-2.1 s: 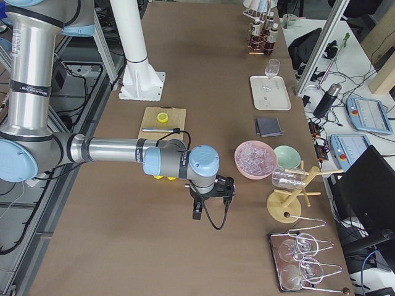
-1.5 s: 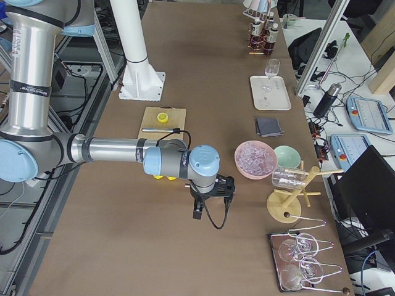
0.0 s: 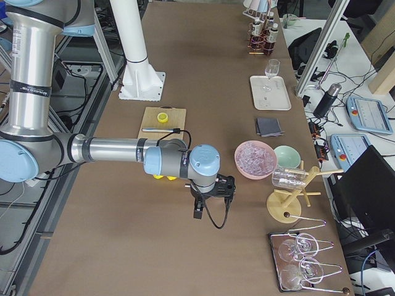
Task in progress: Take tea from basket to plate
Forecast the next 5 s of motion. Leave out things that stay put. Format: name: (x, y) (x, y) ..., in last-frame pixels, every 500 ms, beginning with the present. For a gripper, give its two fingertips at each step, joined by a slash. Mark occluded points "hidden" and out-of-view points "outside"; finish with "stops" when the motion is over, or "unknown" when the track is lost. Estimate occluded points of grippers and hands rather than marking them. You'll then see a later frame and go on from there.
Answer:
robot's left gripper: outside outside outside outside outside outside outside outside outside (271, 0)/(259, 3) (273, 1)/(261, 3)

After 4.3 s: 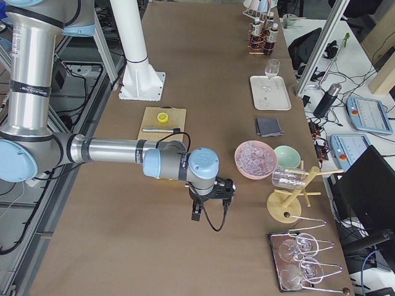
copper wire basket: (262, 37) (262, 37) (262, 37) (262, 37) (259, 32) (256, 26) (250, 22) (243, 19) (234, 30) (223, 45) (217, 58)
tea bottle: (271, 39) (271, 39) (271, 39) (271, 39) (268, 34) (265, 28) (259, 23) (252, 20) (243, 32) (233, 48) (226, 61)
tea bottle: (256, 34) (256, 34) (256, 34) (256, 34) (253, 29) (250, 22) (244, 17) (237, 15) (228, 26) (218, 42) (212, 55)
tea bottle: (268, 28) (268, 28) (268, 28) (268, 28) (265, 23) (261, 16) (256, 11) (250, 9) (242, 20) (234, 36) (227, 48)
robot's left gripper: outside/(259, 2) (272, 1)/(260, 3) (274, 2)/(262, 4) (271, 5)/(263, 7) (269, 4)/(266, 5) outside outside outside outside (228, 10)/(225, 10) (218, 27)/(215, 27)

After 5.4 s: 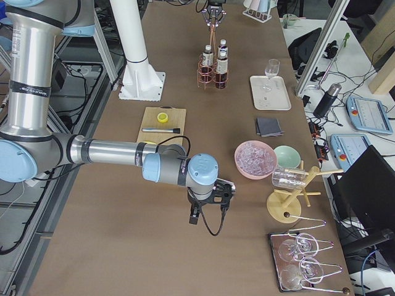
copper wire basket: (213, 67) (203, 69) (202, 71) (202, 74) stops
tea bottle: (222, 70) (211, 75) (210, 78) (211, 81) stops
tea bottle: (207, 64) (198, 64) (197, 66) (196, 70) stops
tea bottle: (222, 57) (213, 60) (211, 62) (210, 65) stops
robot's left gripper: (214, 34)/(210, 33) (214, 39)/(210, 38) (213, 42)/(209, 42) (213, 45)/(209, 44) stops
robot's right gripper: (199, 196)/(194, 218) (199, 196)/(194, 218) (199, 196)/(194, 218) (199, 196)/(194, 218) (199, 196)/(194, 218) (200, 192)/(195, 214) (205, 174)/(202, 195) (221, 139)/(217, 157) (237, 105)/(230, 117) (240, 86)/(230, 96) (235, 69)/(226, 78)

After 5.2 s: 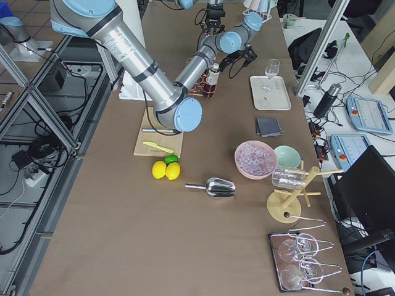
copper wire basket: (202, 75) (202, 75) (202, 75) (202, 74) (202, 74) (202, 72) (202, 70) (202, 68) (202, 63) (218, 46) (227, 33)
tea bottle: (211, 81) (211, 81) (211, 81) (213, 78) (214, 76) (234, 74) (254, 71) (274, 69) (278, 80) (277, 86) (274, 88)
tea bottle: (196, 70) (196, 70) (196, 70) (197, 70) (197, 69) hidden hidden hidden (197, 56) (213, 44) (221, 29)
tea bottle: (209, 65) (209, 65) (209, 65) (210, 65) (210, 65) (211, 63) (212, 62) (213, 60) (211, 53) (226, 39) (233, 25)
robot's left gripper: (212, 46)/(209, 45) (212, 46)/(209, 45) (212, 46)/(209, 45) (212, 45)/(208, 45) (212, 45)/(208, 44) (212, 45)/(208, 45) (210, 43)/(207, 43) (206, 37)/(203, 36) (211, 27)/(207, 27) (220, 13)/(216, 13) outside
robot's right gripper: (230, 63)/(221, 71) (222, 61)/(213, 69) (218, 63)/(211, 69) (216, 65)/(212, 68) (219, 60)/(215, 63) (229, 41)/(224, 44) (248, 32)/(244, 36) (278, 50)/(275, 54) (280, 63)/(278, 68) (277, 71)/(277, 75) (274, 72)/(274, 76)

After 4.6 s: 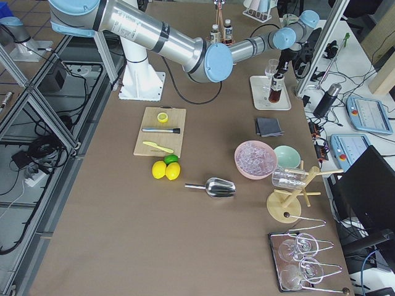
copper wire basket: (220, 44) (228, 31) (235, 24) (242, 20) (250, 20) (259, 24) (261, 28) (261, 30) (260, 32) stops
tea bottle: (215, 43) (222, 27) (229, 19) (236, 14) (244, 14) (253, 20) (256, 23) (256, 26) (255, 28) stops
tea bottle: (228, 37) (234, 23) (241, 16) (248, 12) (256, 12) (265, 16) (268, 19) (268, 23) (268, 25) stops
robot's left gripper: (221, 11)/(217, 11) outside outside outside outside outside outside outside outside/(267, 0) outside/(262, 0) outside
robot's right gripper: (277, 71)/(277, 76) (273, 72)/(274, 76) (271, 73)/(272, 77) (270, 66)/(271, 76) (263, 68)/(264, 81) (244, 102)/(244, 116) (213, 151)/(214, 167) (200, 192)/(199, 213) (200, 203)/(199, 225) (200, 207)/(199, 229) (201, 206)/(200, 229)

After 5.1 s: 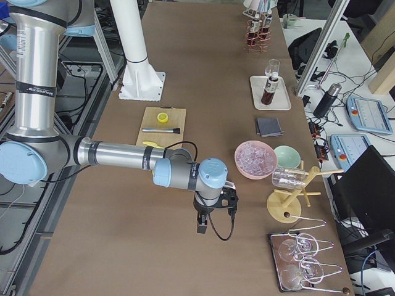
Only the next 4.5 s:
robot's left gripper: outside outside outside outside/(231, 2) (231, 4)/(227, 8) outside/(220, 2) outside stops
robot's right gripper: (201, 206)/(200, 228) (209, 200)/(206, 221) (213, 198)/(209, 220) stops

